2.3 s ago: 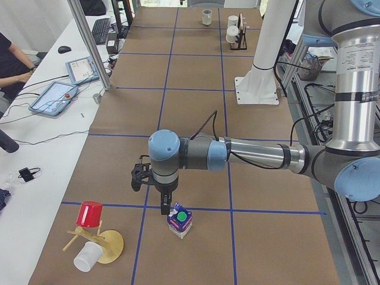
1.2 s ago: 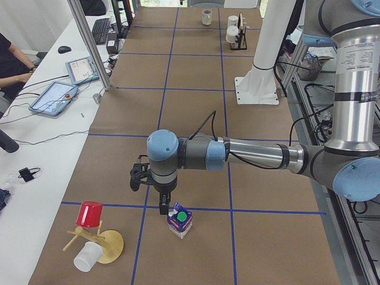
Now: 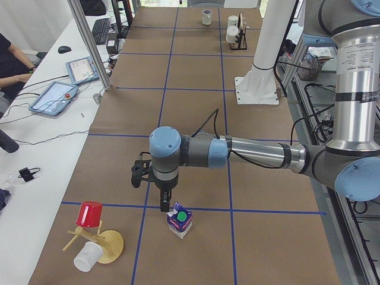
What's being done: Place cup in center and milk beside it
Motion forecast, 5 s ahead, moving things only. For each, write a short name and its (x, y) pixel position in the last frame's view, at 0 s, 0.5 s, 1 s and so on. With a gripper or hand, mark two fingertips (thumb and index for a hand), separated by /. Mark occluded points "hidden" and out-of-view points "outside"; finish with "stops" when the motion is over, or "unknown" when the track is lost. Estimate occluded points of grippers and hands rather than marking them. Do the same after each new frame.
white cup: (207, 17) (207, 17) (207, 17) (207, 17) (207, 17) (207, 17) (207, 17) (206, 17) (193, 14) (176, 14) (171, 35)
human hand on the right: (33, 69)/(36, 69) (33, 69)/(36, 69) (33, 69)/(36, 69) (33, 69)/(36, 69) (33, 69)/(36, 69) (33, 69)/(36, 69) (33, 69)/(36, 69) (33, 69)/(36, 69) (35, 65)/(39, 65) (40, 57)/(45, 57) (47, 50)/(51, 48)
robot's left gripper: (166, 208)/(168, 186) (159, 202)/(163, 180) (155, 201)/(160, 179) (155, 196)/(160, 175) (155, 196)/(160, 174) (156, 194)/(160, 172) (156, 193)/(161, 171) stops
robot's right gripper: (183, 5)/(185, 1) (181, 4)/(183, 0) (189, 7)/(189, 3) (202, 9)/(202, 5) (207, 11)/(207, 7) (209, 12)/(209, 8) (209, 14)/(209, 10) (207, 13)/(207, 13) (197, 12)/(197, 12) (174, 7)/(174, 7) (160, 24)/(160, 24)

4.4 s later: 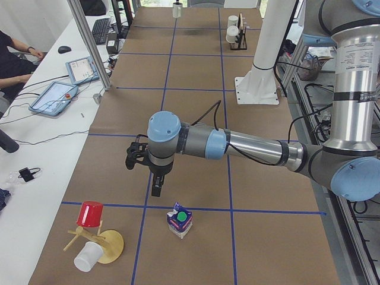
white cup: (177, 10) (172, 31) (166, 53) (164, 66) (164, 71) (164, 77) stops
human hand on the right: (39, 58)/(43, 58) (46, 51)/(50, 50) (53, 44)/(57, 41) (56, 40)/(60, 37) (57, 38)/(61, 35) (57, 36)/(61, 34) (57, 37)/(61, 34) (57, 38)/(60, 36) (56, 40)/(59, 39) (55, 42)/(58, 40) (53, 43)/(57, 41)
robot's left gripper: (157, 193)/(161, 172) (158, 192)/(162, 170) (159, 190)/(163, 169) (160, 194)/(163, 172) (160, 195)/(164, 173) (160, 195)/(163, 173) (159, 194)/(164, 172) (159, 205)/(172, 186) (174, 221)/(189, 203) (176, 226)/(191, 207) (174, 227)/(188, 208)
robot's right gripper: (178, 7)/(178, 7) (161, 20)/(161, 20) (162, 46)/(162, 45) (165, 62)/(165, 62) (164, 71)/(163, 71) (165, 74)/(165, 73) (161, 65)/(161, 59) (161, 41)/(162, 36) (164, 31)/(164, 26) stops

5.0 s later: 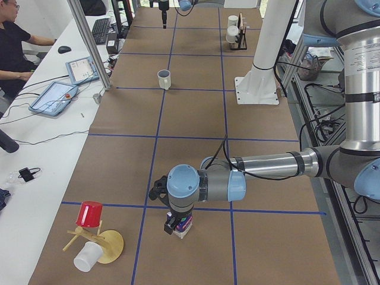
blue and white milk carton: (180, 221) (180, 221) (180, 221) (180, 221) (177, 218) (173, 214) (164, 176) (154, 128) (156, 95) (163, 83) (163, 82)
human hand on the right: (53, 43)/(57, 41) (53, 43)/(58, 40) (56, 39)/(60, 37) (58, 37)/(61, 34) (58, 36)/(62, 34) (58, 36)/(62, 33) (50, 48)/(54, 46) (38, 64)/(42, 62) (33, 71)/(37, 69) stops
robot's left gripper: (174, 227)/(188, 208) (170, 224)/(183, 204) (171, 225)/(183, 206) (172, 226)/(184, 208) (170, 225)/(181, 209) (165, 212)/(172, 202) (143, 170)/(149, 161) (139, 117)/(142, 109) (155, 87)/(155, 81) (160, 78)/(160, 73) (160, 77)/(160, 73)
robot's right gripper: (166, 29)/(166, 24) (167, 29)/(166, 24) (169, 25)/(169, 20) (173, 23)/(173, 19) (177, 22)/(176, 17) (177, 22)/(177, 17) (180, 19)/(179, 15) (184, 16)/(183, 12) (186, 15)/(186, 11) stops

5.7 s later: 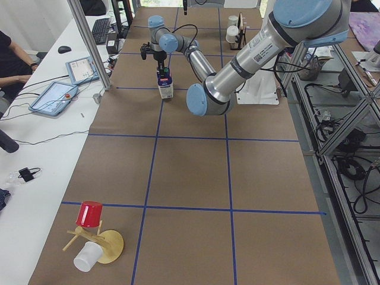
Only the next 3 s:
robot's left gripper: (163, 79)/(163, 74) (162, 80)/(162, 70) (160, 85)/(160, 73) (156, 103)/(156, 90) (155, 147)/(160, 132) (165, 193)/(168, 173) (172, 207)/(173, 186)

